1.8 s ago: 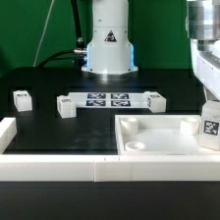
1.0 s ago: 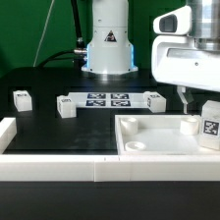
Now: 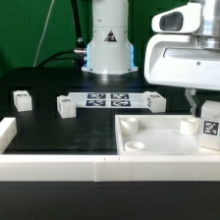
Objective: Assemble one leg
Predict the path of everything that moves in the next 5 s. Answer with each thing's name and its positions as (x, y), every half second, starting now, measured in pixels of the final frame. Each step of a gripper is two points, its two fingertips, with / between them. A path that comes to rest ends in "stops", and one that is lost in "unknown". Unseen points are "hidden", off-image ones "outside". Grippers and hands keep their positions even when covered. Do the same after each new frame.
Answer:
gripper: (203, 117)/outside (203, 117)/(218, 121) (209, 116)/(214, 122) (213, 116)/(211, 122) (209, 114)/(212, 127) (200, 113)/outside (192, 115)/outside (187, 116)/outside (198, 118)/(218, 120) (200, 117)/(216, 122) (206, 117)/(212, 123)

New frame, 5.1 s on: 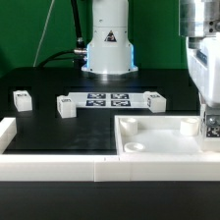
gripper: (208, 117)/(211, 123) (213, 117)/(211, 122) (211, 114)/(212, 126) (203, 114)/outside (195, 116)/outside (187, 119)/outside (199, 121)/(218, 123) (197, 120)/(215, 124) (199, 118)/(208, 124) (206, 117)/(204, 122) (204, 117)/(202, 123)

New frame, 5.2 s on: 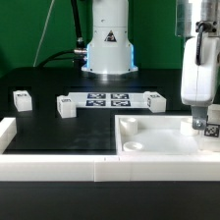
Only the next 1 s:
gripper: (205, 115)/(201, 126) (195, 114)/(210, 127) (188, 115)/(215, 126)

